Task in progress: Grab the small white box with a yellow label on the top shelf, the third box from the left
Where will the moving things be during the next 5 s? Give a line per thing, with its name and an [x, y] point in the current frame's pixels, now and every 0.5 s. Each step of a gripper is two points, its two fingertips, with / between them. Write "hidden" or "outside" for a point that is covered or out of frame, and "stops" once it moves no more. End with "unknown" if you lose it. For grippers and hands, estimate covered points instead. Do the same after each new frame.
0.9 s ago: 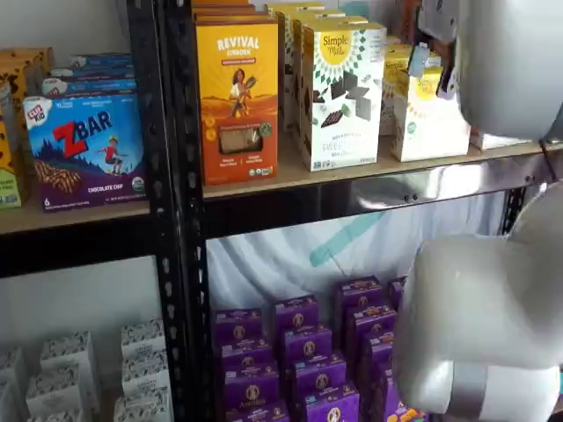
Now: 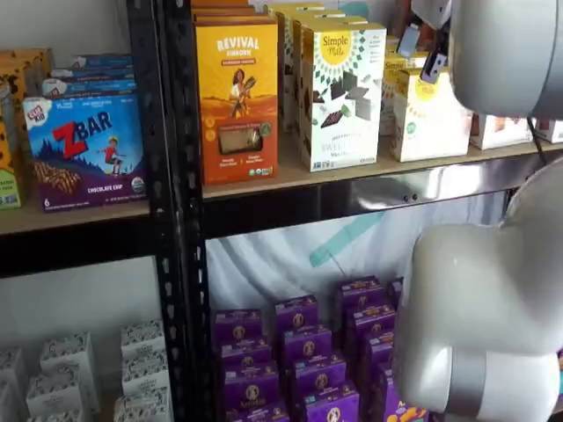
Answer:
small white box with yellow label: [430, 114] [430, 114] [430, 114] [430, 114] [430, 114] [430, 114] [430, 114] [431, 114] [433, 114] [435, 115] [442, 120]
robot gripper: [428, 83]/[405, 56] [431, 89]/[407, 61] [434, 94]/[410, 67] [436, 102]/[412, 73] [436, 105]/[415, 77] [435, 104]/[416, 78] [433, 103]/[418, 79] [433, 102]/[421, 83] [432, 101]/[424, 89] [435, 101]/[428, 90] [442, 105]/[435, 93]

